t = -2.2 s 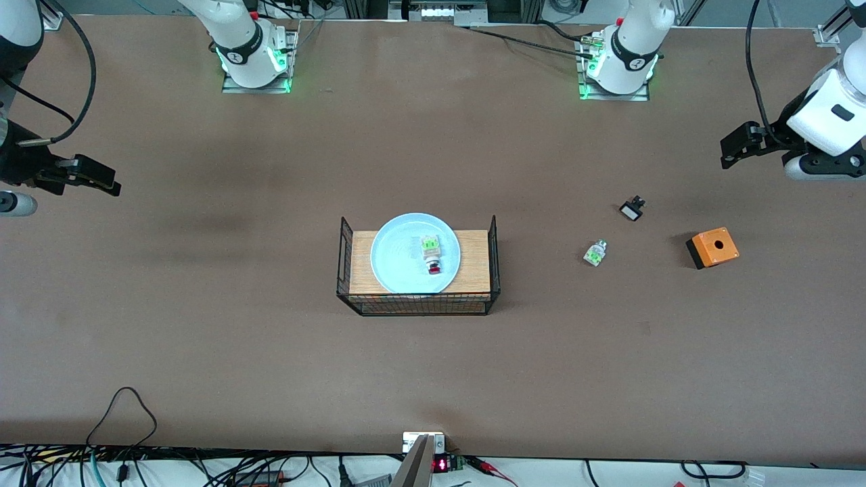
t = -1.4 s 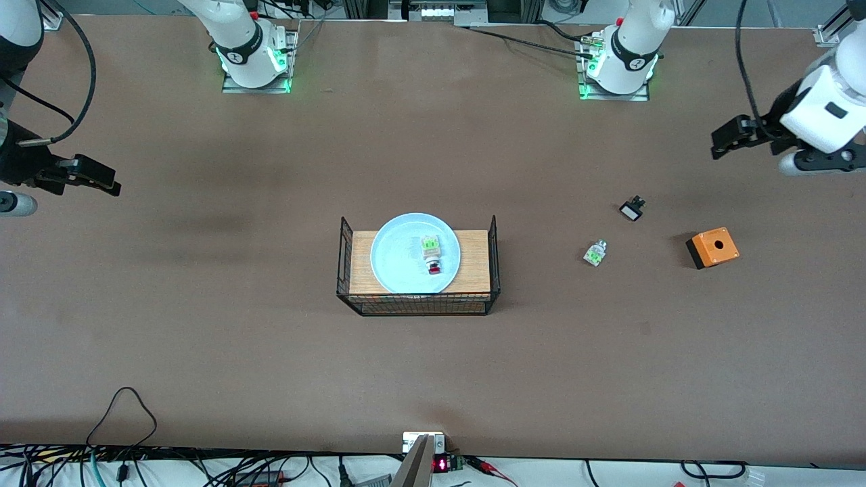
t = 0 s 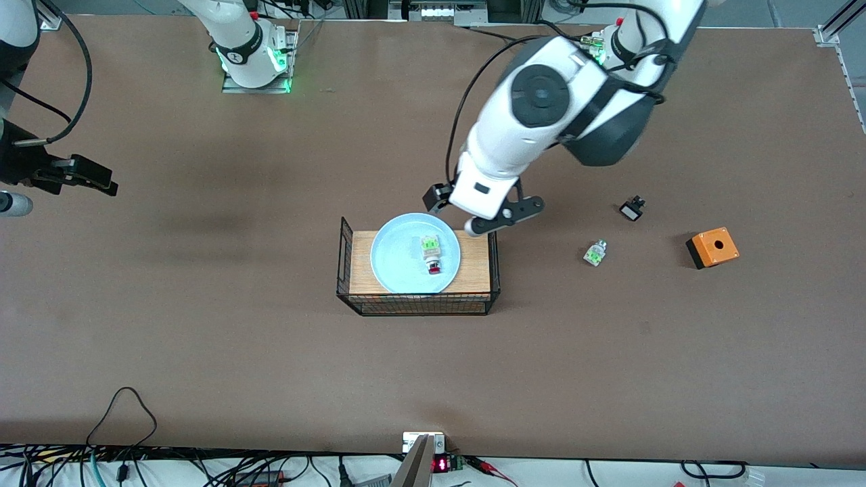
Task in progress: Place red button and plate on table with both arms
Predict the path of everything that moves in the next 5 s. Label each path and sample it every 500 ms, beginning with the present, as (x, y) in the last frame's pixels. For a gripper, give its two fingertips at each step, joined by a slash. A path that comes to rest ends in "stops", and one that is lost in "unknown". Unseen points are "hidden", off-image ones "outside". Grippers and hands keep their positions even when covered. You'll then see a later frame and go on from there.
red push button: (432, 254) (432, 254) (432, 254) (432, 254) (432, 256) (476, 241) (552, 214) hidden (688, 266) (668, 263) (659, 258)
robot's left gripper: (435, 207)/(477, 193) (410, 224)/(450, 210) (409, 248)/(449, 235) (410, 247)/(442, 238) (418, 247)/(435, 242) (429, 228)/(448, 223) (547, 201)/(569, 197) (668, 230)/(690, 232) (685, 257)/(703, 261) (660, 253)/(675, 258) (650, 255)/(671, 261)
robot's right gripper: (62, 189)/(113, 191) (59, 189)/(111, 191) (59, 189)/(110, 191) (59, 189)/(111, 191) (59, 189)/(111, 191) (60, 189)/(112, 191) (136, 183)/(181, 191) (270, 165)/(311, 184) (348, 192)/(378, 221) (369, 219)/(394, 248) (372, 223)/(395, 252)

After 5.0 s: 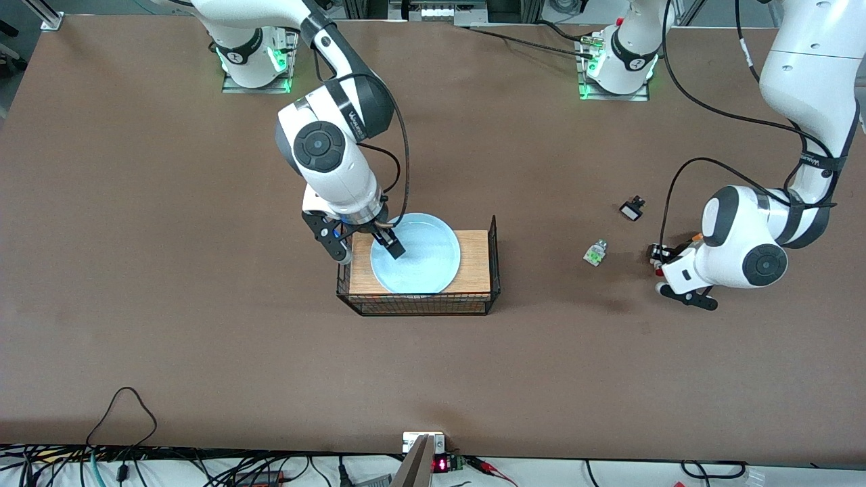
light blue plate: (415, 254) (416, 255) (417, 256) (422, 256) (425, 257) (425, 260) (426, 260) (427, 257) (416, 248) (371, 249) (290, 247)
robot's left gripper: (651, 255)/(671, 261) (650, 261)/(686, 272) (669, 256)/(709, 271) (692, 259)/(738, 278) (711, 240)/(763, 259) (701, 220)/(757, 235) (704, 193)/(759, 203) (703, 190)/(758, 198) stops
robot's right gripper: (371, 223)/(395, 252) (373, 226)/(395, 253) (379, 233)/(393, 250) (381, 236)/(391, 249) (385, 240)/(389, 245) (390, 238)/(392, 240) (391, 238)/(392, 239) (398, 227)/(399, 228) (386, 213)/(387, 214) (349, 220)/(350, 221) (237, 227)/(238, 227)

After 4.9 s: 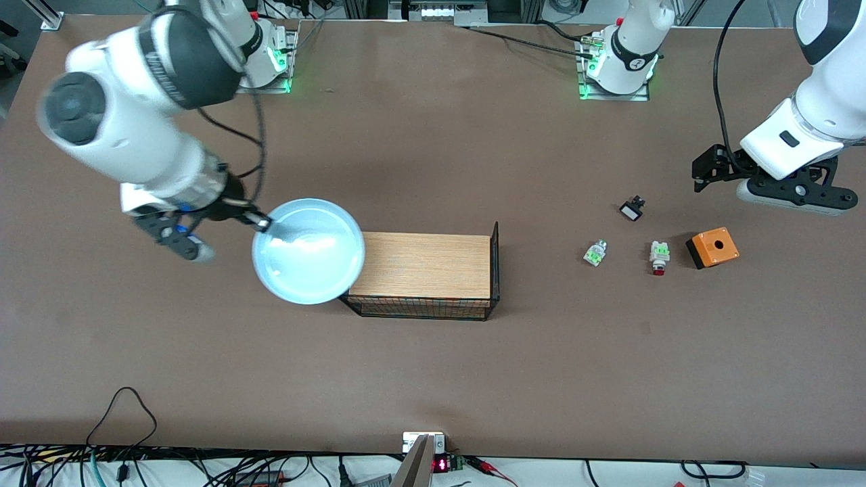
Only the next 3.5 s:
light blue plate: (309, 250) (213, 236) (223, 234) (232, 234) (240, 235) stops
robot's right gripper: (262, 226)/(263, 227) (163, 226)/(165, 227) (178, 233)/(180, 233) (190, 233)/(191, 233) (181, 231)/(195, 230) (147, 221)/(190, 222) (89, 201)/(138, 207) (52, 178)/(105, 184)

